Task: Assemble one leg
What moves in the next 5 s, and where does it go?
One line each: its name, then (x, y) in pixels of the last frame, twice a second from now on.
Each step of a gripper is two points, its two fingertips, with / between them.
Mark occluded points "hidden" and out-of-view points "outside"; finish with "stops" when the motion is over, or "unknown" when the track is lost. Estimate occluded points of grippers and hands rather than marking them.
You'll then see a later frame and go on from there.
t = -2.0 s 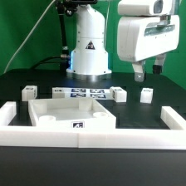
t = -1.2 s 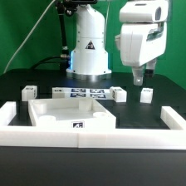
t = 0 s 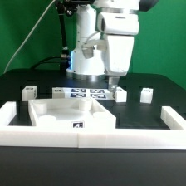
white square tabletop: (71, 114) (71, 114) (71, 114) (71, 114) (71, 114) (72, 115) (73, 115) (102, 117) (126, 118) (135, 118) (135, 119)
gripper: (110, 91)/(106, 83) (90, 92)/(84, 85) (79, 97)/(70, 89) (68, 108)/(61, 99) (67, 108)/(62, 102) (64, 105)/(64, 104) (65, 105)/(64, 104) (98, 108)/(98, 107) (124, 109)/(123, 108) (129, 109)/(129, 108) (131, 113)/(127, 104)

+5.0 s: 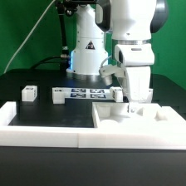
gripper: (131, 113)/(127, 104) (132, 113)/(126, 104) (132, 89)/(129, 83) (127, 81)/(129, 76) (116, 84)/(130, 81) (119, 85)/(141, 83) (127, 84)/(151, 83) (131, 85)/(155, 84) (133, 84)/(157, 83) (136, 83)/(160, 83) (136, 88)/(159, 89)

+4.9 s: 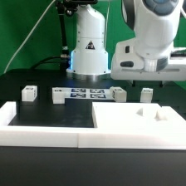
white table leg with markers: (146, 95) (146, 95) (146, 95) (146, 95) (146, 95) (146, 92) (147, 78) (147, 79) (145, 74) (148, 71) (147, 71)
gripper: (135, 86)/(159, 86) (135, 93)/(158, 93) (134, 95)/(156, 96) (141, 95)/(151, 95) (141, 95)/(151, 95) (140, 94)/(150, 94) (141, 75)/(152, 75) (141, 81)/(151, 81) (139, 72)/(150, 71) (142, 69)/(154, 68) (141, 66)/(153, 65)

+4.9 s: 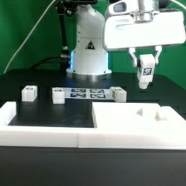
white table leg with markers: (146, 71) (148, 73) (151, 76) (157, 78) (159, 82) (161, 85) (164, 87) (166, 95) (168, 100) (168, 102) (168, 104)
gripper: (140, 66)/(151, 65) (137, 71)/(148, 70) (146, 71)/(158, 70) (149, 72)/(162, 71) (157, 76)/(170, 75) (155, 77)/(168, 76) (155, 81)/(169, 80) (158, 89)/(172, 88) (158, 94)/(172, 93) (160, 102)/(174, 100) (159, 102)/(173, 101)

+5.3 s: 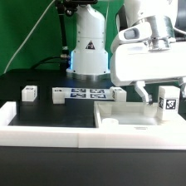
gripper: (154, 103)/(177, 101) (148, 100)/(178, 97) (144, 90)/(175, 88) (154, 94)/(184, 88) (157, 95)/outside (154, 100)/(184, 94) (160, 98)/(175, 96) (159, 99)/(173, 97) (158, 99)/(173, 98) (163, 100)/(174, 100) (157, 100)/(180, 99)

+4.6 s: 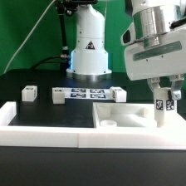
white table leg with markers: (165, 107) (167, 107) (169, 107) (169, 107) (169, 107) (170, 106) (169, 106) (167, 107) stops
gripper: (161, 100)/(172, 100) (155, 100)/(181, 99) (151, 103)/(184, 101) (153, 101)/(184, 98) (153, 102)/(183, 98) (160, 101)/(173, 100) (160, 102)/(175, 101) (166, 103)/(180, 103) (160, 102)/(183, 102) (153, 100)/outside (155, 100)/outside

